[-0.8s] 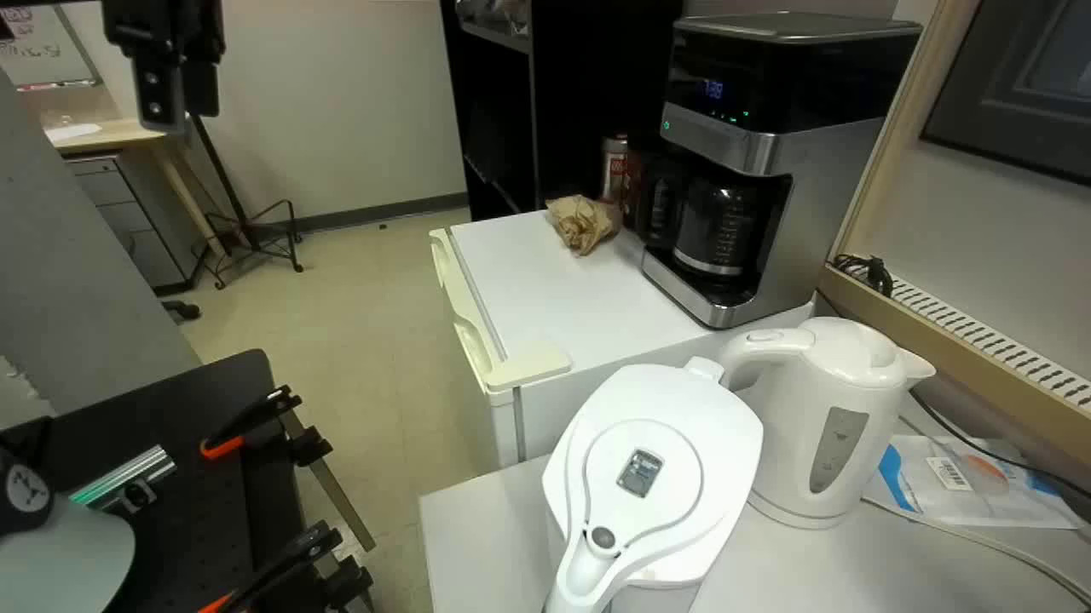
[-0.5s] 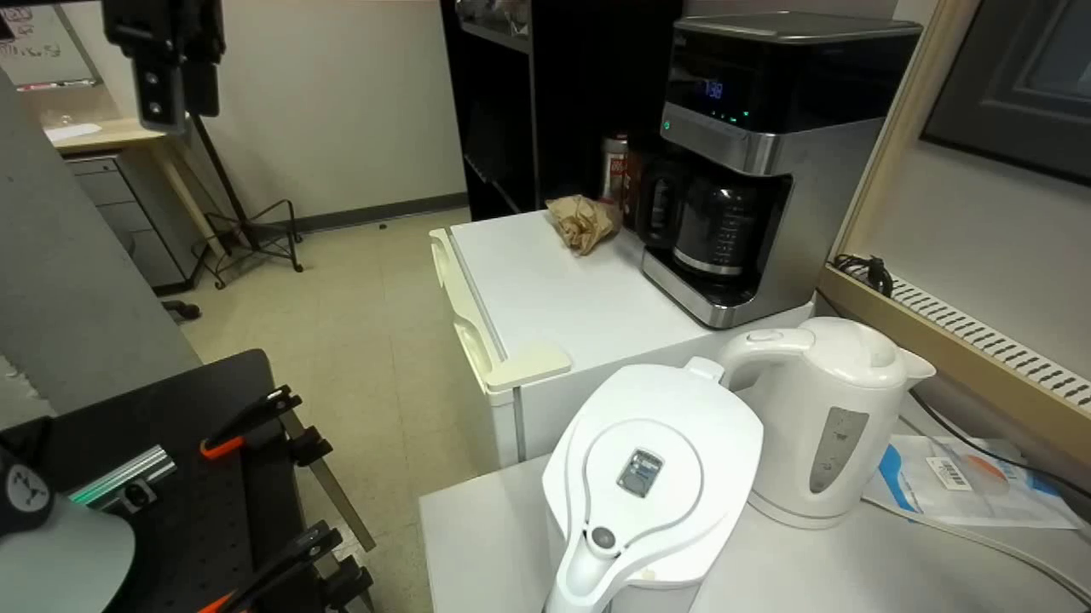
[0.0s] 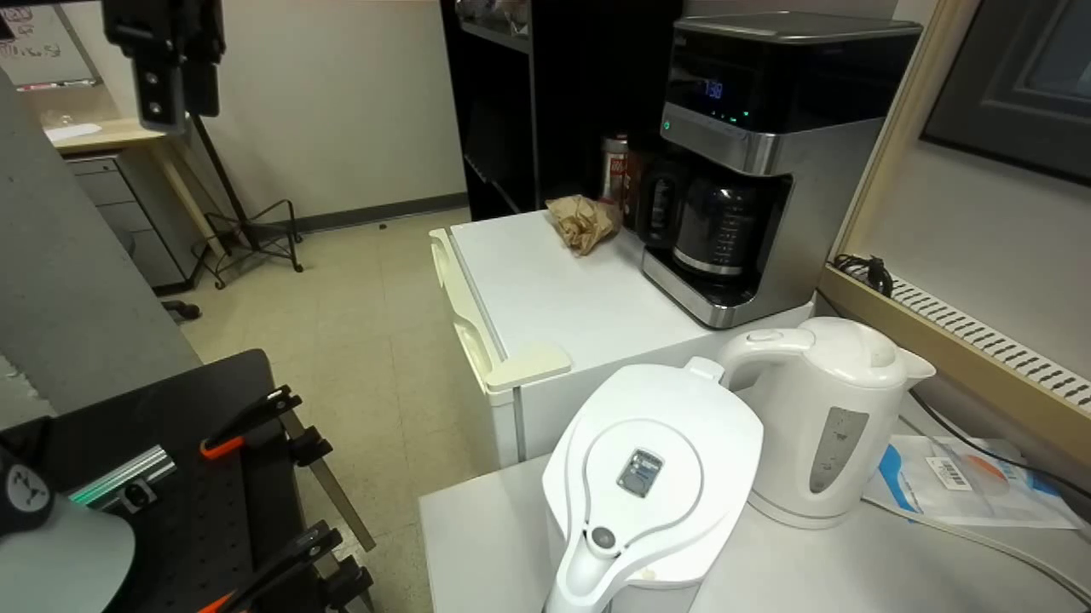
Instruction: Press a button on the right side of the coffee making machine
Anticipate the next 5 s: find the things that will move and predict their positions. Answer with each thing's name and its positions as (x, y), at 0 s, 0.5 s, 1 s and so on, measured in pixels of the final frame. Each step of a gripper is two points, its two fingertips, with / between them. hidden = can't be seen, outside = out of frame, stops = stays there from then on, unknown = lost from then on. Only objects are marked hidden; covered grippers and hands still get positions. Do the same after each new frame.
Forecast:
black robot gripper: (164, 129)/(203, 114) (170, 131)/(209, 116) (231, 134)/(253, 129) (338, 133)/(351, 131) (459, 131)/(467, 128) (560, 129)/(563, 126) (619, 127)/(620, 124) (678, 124)/(676, 123) (706, 132)/(704, 130) (724, 141)/(722, 137) (724, 149)/(721, 145)

